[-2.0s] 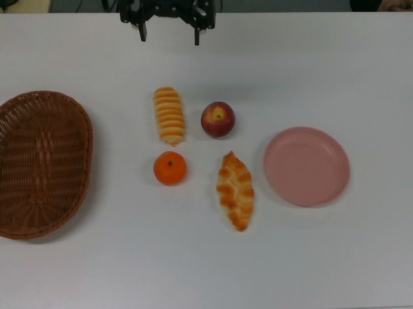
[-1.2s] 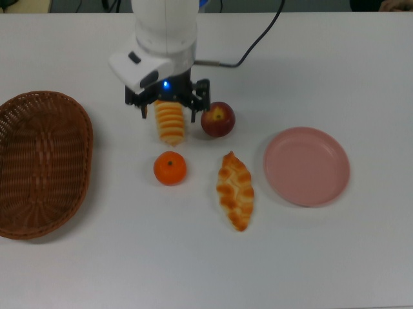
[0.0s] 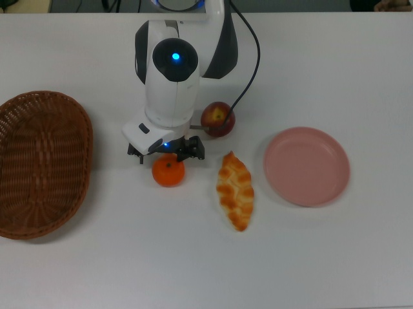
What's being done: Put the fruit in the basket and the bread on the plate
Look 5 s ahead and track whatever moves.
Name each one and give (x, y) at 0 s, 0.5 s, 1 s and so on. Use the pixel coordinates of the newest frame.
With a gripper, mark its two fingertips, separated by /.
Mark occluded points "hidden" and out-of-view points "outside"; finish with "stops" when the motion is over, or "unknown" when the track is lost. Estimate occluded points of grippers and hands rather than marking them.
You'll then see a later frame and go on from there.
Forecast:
orange mandarin: (168, 170) (172, 171) (166, 173) (140, 169) (98, 154) (33, 144) (43, 161) (46, 166) stops
gripper: (144, 162)/(182, 165) (152, 164)/(190, 168) (150, 171)/(181, 175) (139, 173)/(171, 178) (80, 147)/(115, 159) (24, 136)/(54, 152) (30, 149)/(63, 166) (55, 147)/(93, 162) (176, 158)/(216, 164) (219, 178)/(256, 184) (216, 185)/(241, 191)

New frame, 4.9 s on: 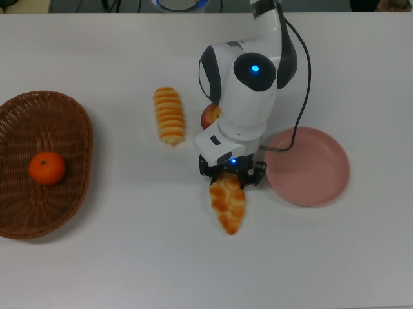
pointed braided bread: (228, 194) (258, 180) (290, 167) (290, 168) (285, 168) stops
gripper: (214, 184)/(242, 190) (240, 181)/(250, 183) (298, 153)/(305, 154) (278, 161)/(295, 162) (269, 141)/(308, 144) (241, 113)/(281, 120) (185, 93)/(225, 90) (183, 100)/(221, 100) (187, 116)/(224, 118) (200, 124)/(237, 127) (192, 102)/(230, 106)

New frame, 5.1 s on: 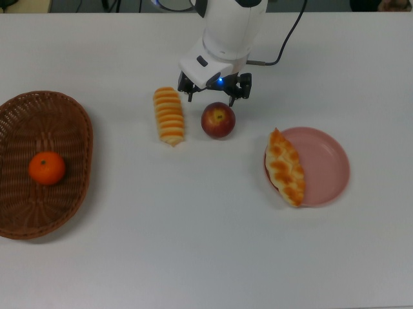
red apple: (218, 120) (219, 121) (209, 120) (141, 111) (63, 109) (44, 129) (37, 137) stops
ridged bread roll: (169, 116) (169, 116) (169, 116) (169, 116) (169, 116) (169, 116) (169, 116) (169, 116) (169, 116) (167, 118) (182, 117)
gripper: (192, 100)/(230, 104) (203, 118)/(239, 120) (203, 120)/(235, 122) (133, 103)/(171, 112) (23, 98)/(57, 112) (15, 119)/(53, 131) (49, 113)/(90, 121) (159, 119)/(197, 118) (152, 122)/(188, 121) (157, 126)/(179, 126) (168, 124)/(176, 125)

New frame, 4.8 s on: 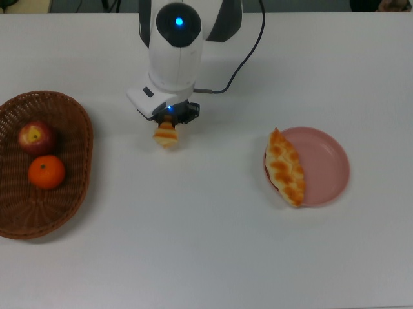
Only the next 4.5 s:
ridged bread roll: (165, 119) (205, 113) (287, 115) (303, 142) (322, 167) (326, 173) stops
gripper: (160, 127)/(174, 128) (200, 122)/(207, 122) (284, 124)/(291, 125) (300, 158)/(308, 158) (300, 147)/(330, 150) (285, 97)/(329, 104) (188, 62)/(235, 70) (144, 24)/(191, 31) (121, 13)/(168, 21) (123, 15)/(170, 21)

